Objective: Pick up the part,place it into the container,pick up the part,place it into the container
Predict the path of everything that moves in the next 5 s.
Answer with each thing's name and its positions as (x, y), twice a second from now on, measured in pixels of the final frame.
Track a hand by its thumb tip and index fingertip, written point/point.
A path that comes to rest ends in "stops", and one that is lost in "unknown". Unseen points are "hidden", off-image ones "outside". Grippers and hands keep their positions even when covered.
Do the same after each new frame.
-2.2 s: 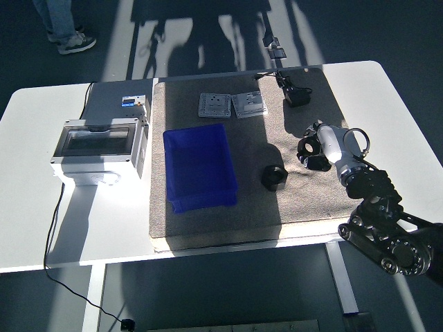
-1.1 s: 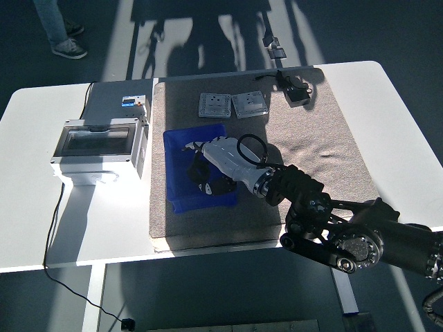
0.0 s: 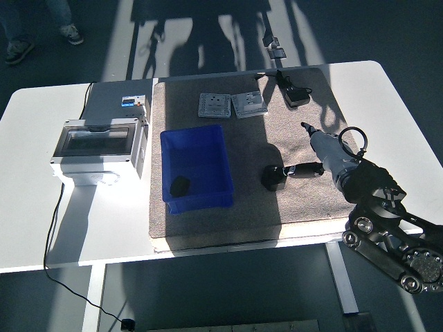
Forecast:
large black hex nut: (274, 178) (274, 178) (274, 178) (272, 169) (243, 156) (198, 164) (194, 181) (203, 185) (207, 186) stops
five-fingered robot hand: (273, 172)/(301, 123) (270, 185)/(282, 138) (267, 188)/(274, 151) (264, 181)/(270, 151) (236, 169)/(240, 138) (194, 179)/(192, 147) (185, 190)/(175, 151) (195, 161)/(188, 111) (253, 132)/(262, 84) (332, 128)/(355, 95) (349, 129)/(370, 105)

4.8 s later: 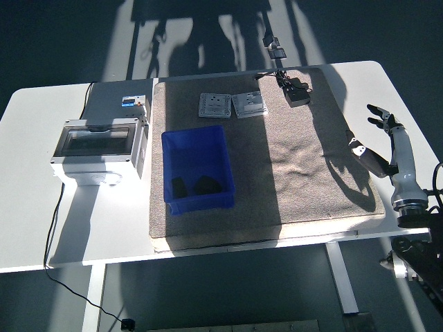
small black hex nut: (179, 187) (179, 187) (179, 187) (179, 187) (179, 187) (179, 187) (179, 187) (179, 187) (181, 187) (208, 145) (266, 167)
large black hex nut: (207, 186) (207, 186) (207, 186) (207, 186) (207, 186) (207, 186) (207, 186) (207, 186) (202, 184) (212, 133) (267, 144)
five-fingered robot hand: (347, 131)/(368, 106) (351, 126)/(374, 103) (353, 132)/(376, 113) (356, 126)/(375, 112) (386, 110)/(402, 104) (386, 104)/(397, 100) (390, 112)/(401, 107) (392, 108)/(401, 104) (401, 103)/(407, 99) (406, 107)/(412, 105) (380, 116)/(382, 116)
human hand: outside outside outside outside outside outside outside (174, 168)/(196, 186) (175, 180)/(190, 196) (196, 144)/(224, 145) (258, 158)/(291, 154)

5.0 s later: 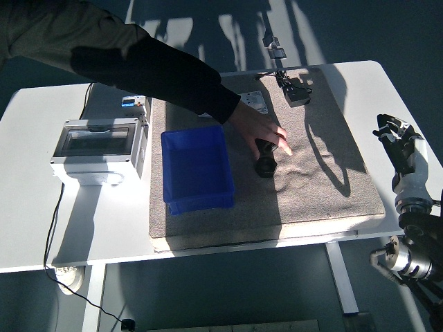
large black hex nut: (267, 144) (294, 151) (291, 149) (292, 150) (292, 149) (289, 139) (258, 113) (220, 155) (192, 178) (184, 182) (185, 183)
five-fingered robot hand: (380, 116)/(382, 116) (351, 112)/(366, 100) (314, 120)/(340, 91) (284, 144)/(297, 104) (277, 160)/(285, 120) (275, 153)/(284, 125) (247, 126)/(253, 96) (214, 171)/(211, 139) (205, 182)/(197, 148) (237, 173)/(231, 138) (262, 177)/(259, 145)
human hand: (258, 158)/(291, 154) (226, 158)/(248, 151) (0, 193)/(3, 192) outside outside outside outside outside outside outside outside

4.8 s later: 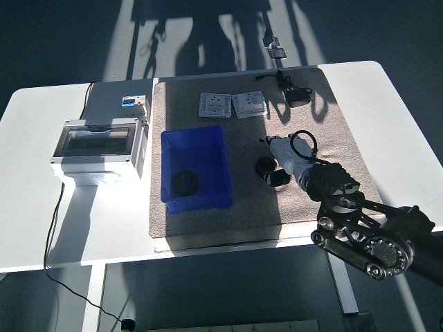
small black hex nut: (266, 167) (265, 169) (261, 149) (231, 152) (212, 172) (213, 183) stops
five-fingered robot hand: (263, 175)/(260, 140) (262, 180)/(258, 152) (256, 161)/(253, 136) (228, 165)/(221, 139) (212, 179)/(203, 148) (220, 171)/(216, 132) (274, 130)/(291, 93) (379, 130)/(402, 114) (426, 130)/(439, 124) (421, 133)/(434, 130) (398, 136)/(416, 132)

